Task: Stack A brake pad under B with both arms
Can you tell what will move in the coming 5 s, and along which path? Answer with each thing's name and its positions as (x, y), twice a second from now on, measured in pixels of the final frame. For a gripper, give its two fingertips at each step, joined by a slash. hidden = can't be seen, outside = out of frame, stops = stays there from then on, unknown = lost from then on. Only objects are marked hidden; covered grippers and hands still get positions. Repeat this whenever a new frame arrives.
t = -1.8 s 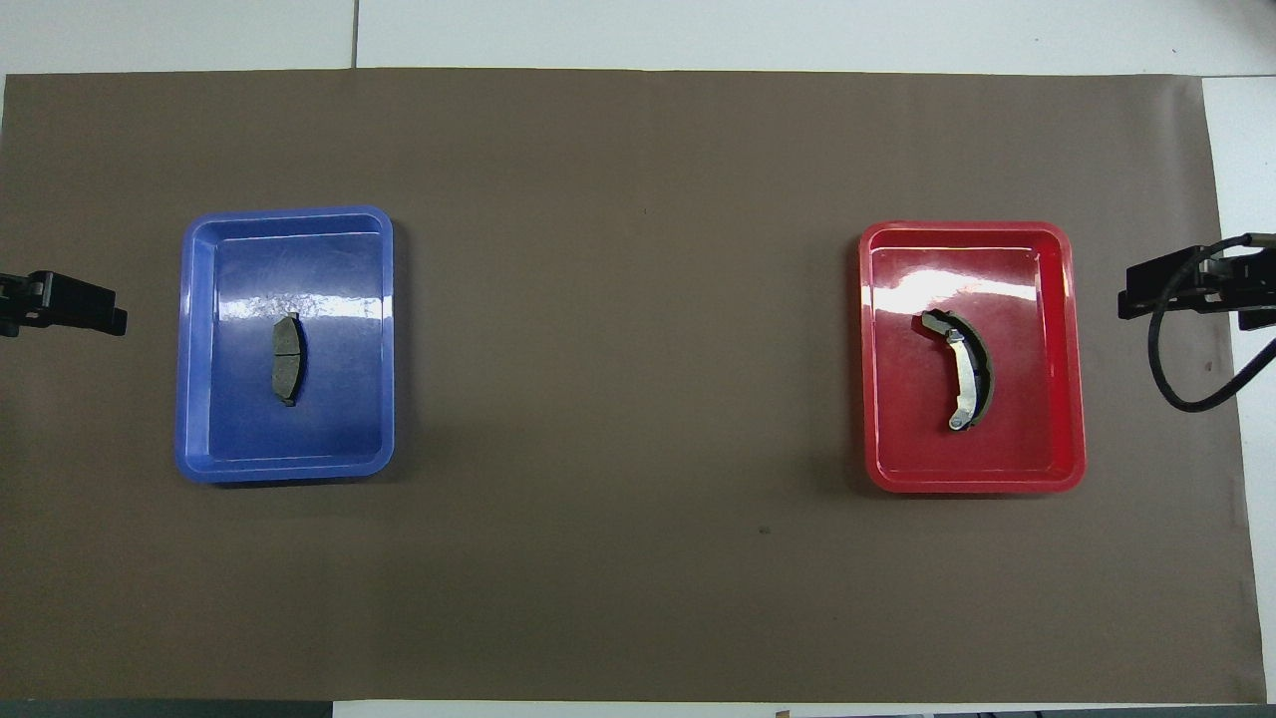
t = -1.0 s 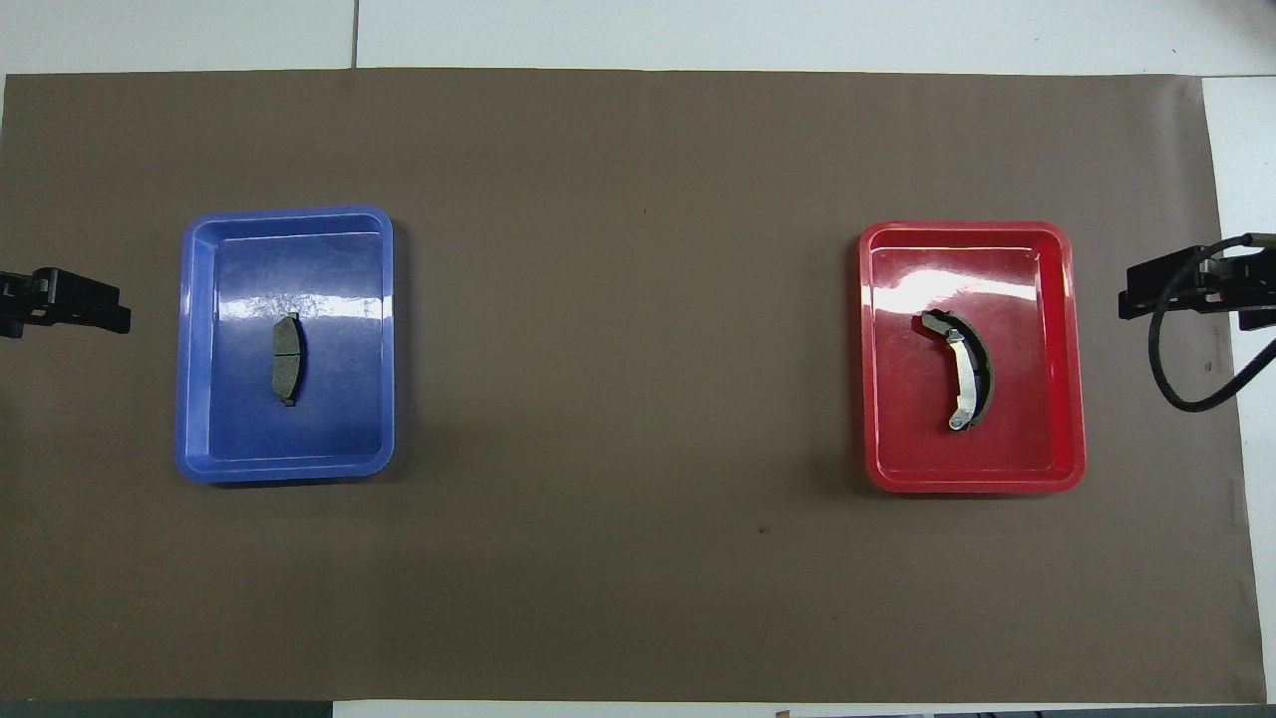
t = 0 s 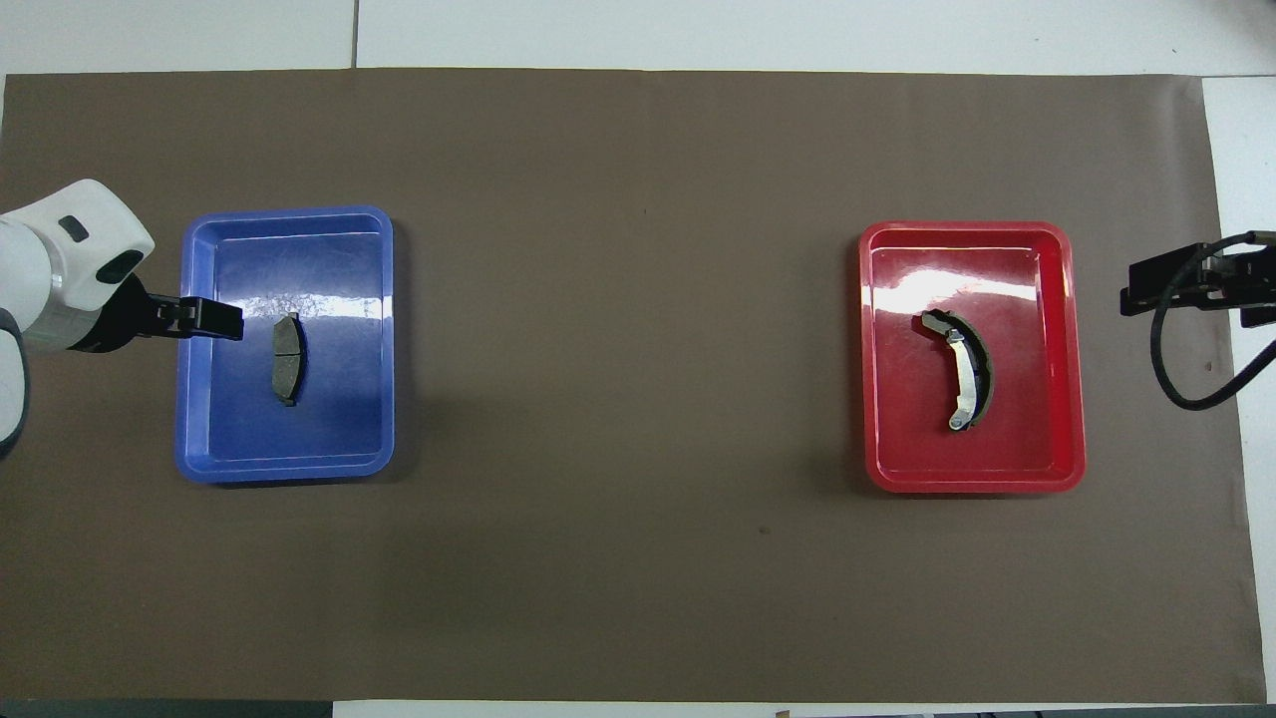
small dark brake pad: (287, 359) (287, 359) (287, 359) (287, 359) (282, 356) (285, 349) (392, 369) (508, 397) hidden hidden (598, 417)
curved silver and black brake shoe: (963, 369) (963, 369) (963, 369) (963, 369) (963, 369) (963, 369) (963, 369) (963, 369) (963, 368) (965, 354) (914, 344)
robot's left gripper: (226, 323)/(139, 322) (277, 345)/(204, 343) (301, 356)/(237, 355) (309, 359)/(256, 359) (294, 355)/(264, 355) (282, 345)/(250, 344) (421, 359)/(389, 359) (553, 401)/(522, 398) (609, 415)/(580, 411) (624, 412)/(565, 408) (523, 366)/(449, 368)
robot's right gripper: (1248, 312)/(1132, 302) (1249, 305)/(1133, 295) (1249, 305)/(1133, 295) (1249, 305)/(1133, 294) (1249, 305)/(1133, 294) (1178, 325)/(1077, 316) (1062, 357)/(984, 364) (1021, 354)/(950, 366) (992, 361)/(933, 374) (980, 357)/(949, 361) (961, 327)/(926, 330)

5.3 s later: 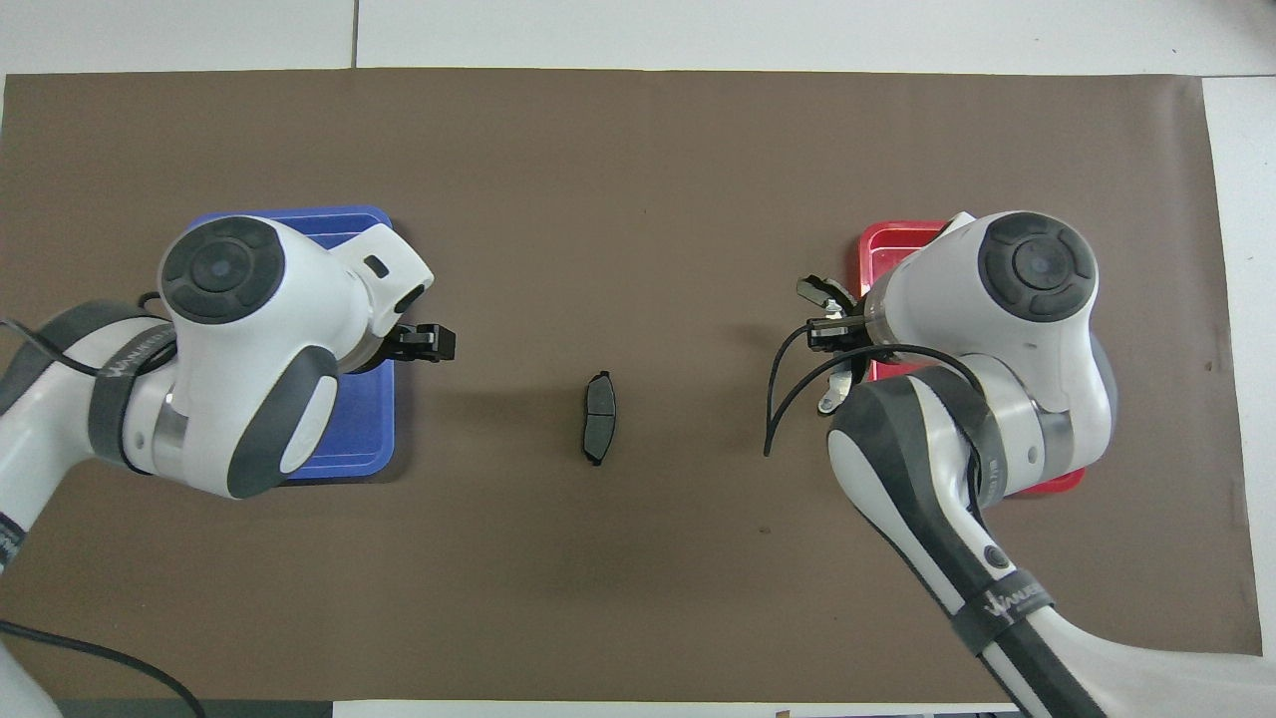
curved silver and black brake shoe: (837, 343) (712, 381) (630, 396) (610, 403) stops
robot's left gripper: (432, 346)/(353, 346) (257, 343)/(169, 335) (121, 343)/(21, 332) (76, 353)/outside (75, 345)/outside (67, 338)/outside stops
robot's right gripper: (870, 338)/(835, 340) (743, 382)/(708, 381) (665, 395)/(633, 392) (640, 407)/(608, 404) (641, 408)/(610, 406) (634, 409)/(602, 407) (640, 410)/(595, 406) (682, 382)/(608, 372) (905, 293)/(820, 275) (1092, 301)/(996, 286) (1230, 322)/(1114, 305)

